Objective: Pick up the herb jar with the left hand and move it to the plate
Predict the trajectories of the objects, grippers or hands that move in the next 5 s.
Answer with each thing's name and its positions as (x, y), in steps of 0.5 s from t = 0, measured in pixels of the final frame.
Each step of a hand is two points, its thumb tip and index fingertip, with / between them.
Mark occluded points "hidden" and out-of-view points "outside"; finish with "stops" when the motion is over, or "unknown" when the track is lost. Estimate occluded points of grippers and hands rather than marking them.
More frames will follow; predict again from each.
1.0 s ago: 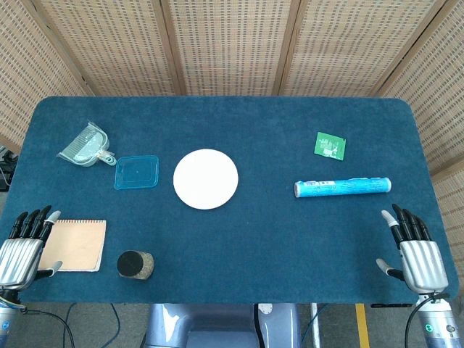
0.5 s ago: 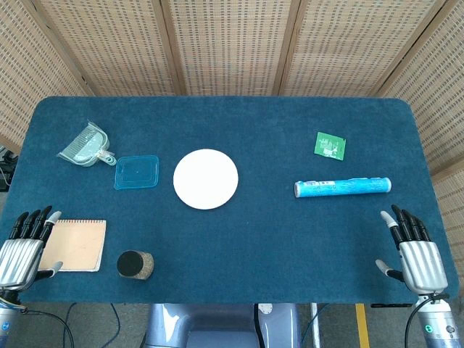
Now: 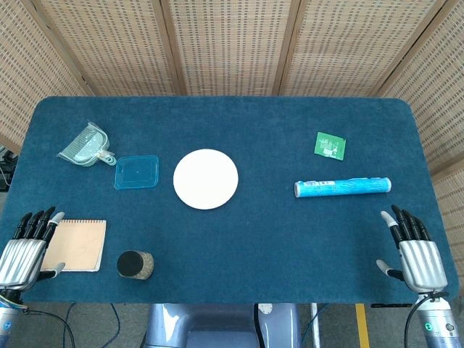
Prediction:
herb jar with black lid: (136, 265) (136, 265) (136, 265) (136, 265) (136, 265) (137, 261) (135, 252) (136, 230) (165, 220) (185, 219) (193, 220)
left hand: (64, 264)/(63, 213) (69, 267)/(69, 216) (106, 288)/(121, 239) (124, 288)/(143, 242) (131, 285)/(147, 240) (138, 277)/(146, 249) (135, 267)/(141, 241) (136, 245)/(143, 218) (165, 234)/(173, 210) (185, 231)/(195, 208) (194, 232)/(203, 207)

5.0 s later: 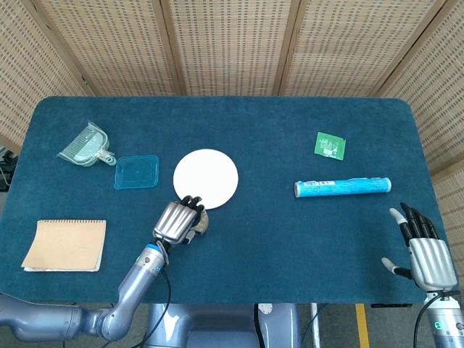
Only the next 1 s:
left hand: (194, 232)/(203, 207) (195, 231)/(209, 194) (184, 226)/(196, 185)

